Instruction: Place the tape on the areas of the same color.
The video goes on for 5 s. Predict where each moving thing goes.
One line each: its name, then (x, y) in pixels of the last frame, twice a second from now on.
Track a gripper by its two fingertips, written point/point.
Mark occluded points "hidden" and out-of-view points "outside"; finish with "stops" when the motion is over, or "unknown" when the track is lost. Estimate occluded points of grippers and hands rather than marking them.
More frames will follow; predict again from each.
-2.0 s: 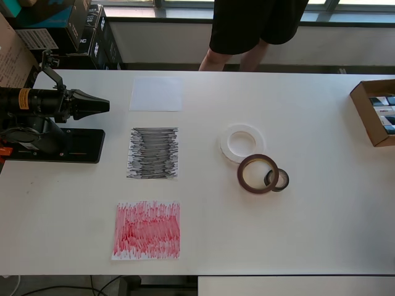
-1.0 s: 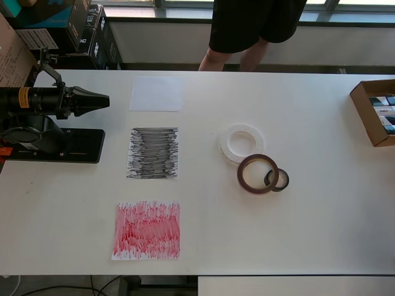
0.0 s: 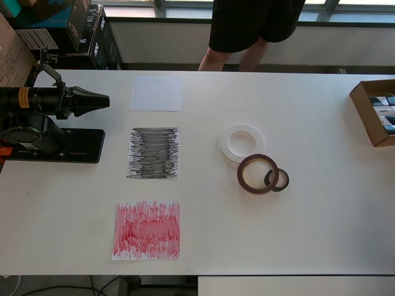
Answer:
robot's right gripper: (108, 100)/(108, 100) (108, 100)/(108, 100) (108, 100)/(108, 100) (108, 100)/(108, 100) (108, 100)/(108, 100) (108, 99)/(108, 100) (103, 86)/(103, 86) (122, 17)/(122, 17) outside (275, 46)/(275, 46) (282, 74)/(282, 74)

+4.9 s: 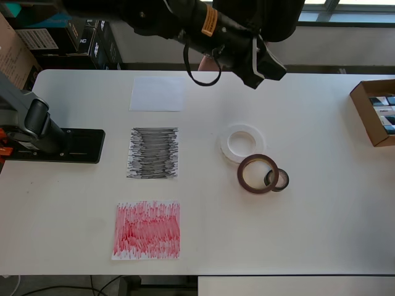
robot's right gripper: (282, 73)/(282, 73) (264, 98)/(264, 98) (244, 139)/(244, 139) (253, 139)/(253, 139) (249, 134)/(249, 134) (252, 139)/(252, 139) (252, 145)/(252, 146) (266, 138)/(265, 145) (271, 151)/(269, 160) (263, 157)/(261, 166) (264, 157)/(262, 166)

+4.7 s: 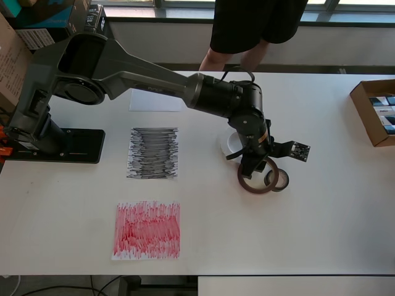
brown tape roll: (258, 174) (257, 175) (257, 176) (257, 176) (257, 176) (243, 178) (226, 182) (208, 187) (183, 201) (158, 214) (136, 221)
robot's right gripper: (263, 157)/(261, 166) (263, 155)/(261, 164) (263, 154)/(261, 163) (263, 151)/(261, 160) (261, 154)/(259, 163) (261, 160)/(260, 163) (256, 145)/(255, 148) (211, 168)/(210, 173) (180, 181)/(180, 185) (161, 194)/(161, 197) (142, 197)/(141, 201)

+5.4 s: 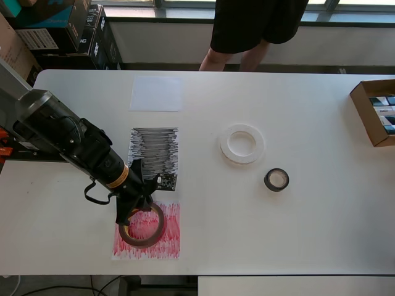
robot's right gripper: (149, 202)/(149, 206) (149, 203)/(149, 206) (153, 205)/(152, 209) (153, 205)/(152, 209) (154, 202)/(152, 213) (172, 205)/(171, 217) (224, 135)/(223, 148) (236, 91)/(235, 102) (240, 113)/(236, 123) (238, 125)/(234, 134) (238, 143)/(232, 152)

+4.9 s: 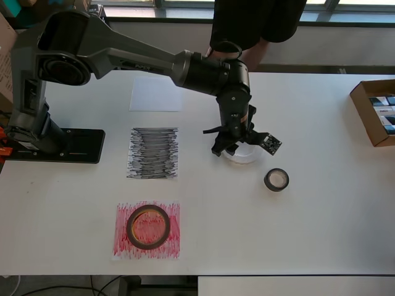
white tape roll: (242, 144) (242, 144) (242, 144) (242, 144) (242, 144) (243, 144) (243, 144) (243, 144) (243, 144) (240, 128) (237, 107)
robot's right gripper: (239, 141)/(233, 149) (235, 147)/(230, 155) (237, 148)/(232, 156) (237, 148)/(232, 156) (234, 153)/(228, 160) (233, 154)/(230, 158) (233, 155)/(230, 158) (232, 155)/(230, 158) (232, 152)/(229, 157) (233, 152)/(230, 157) (235, 151)/(232, 156)

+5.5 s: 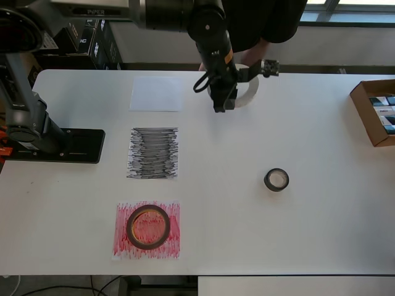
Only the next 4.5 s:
white tape roll: (233, 86) (178, 59) (152, 78) (151, 87) (152, 89) (154, 91) (155, 92) stops
robot's right gripper: (229, 96)/(229, 101) (187, 66)/(190, 69) (163, 83)/(167, 85) (161, 91)/(165, 94) (163, 94)/(167, 96) (162, 98)/(166, 101) (167, 96)/(170, 99) (166, 97)/(170, 100) (164, 95)/(169, 99) (180, 82)/(184, 87)

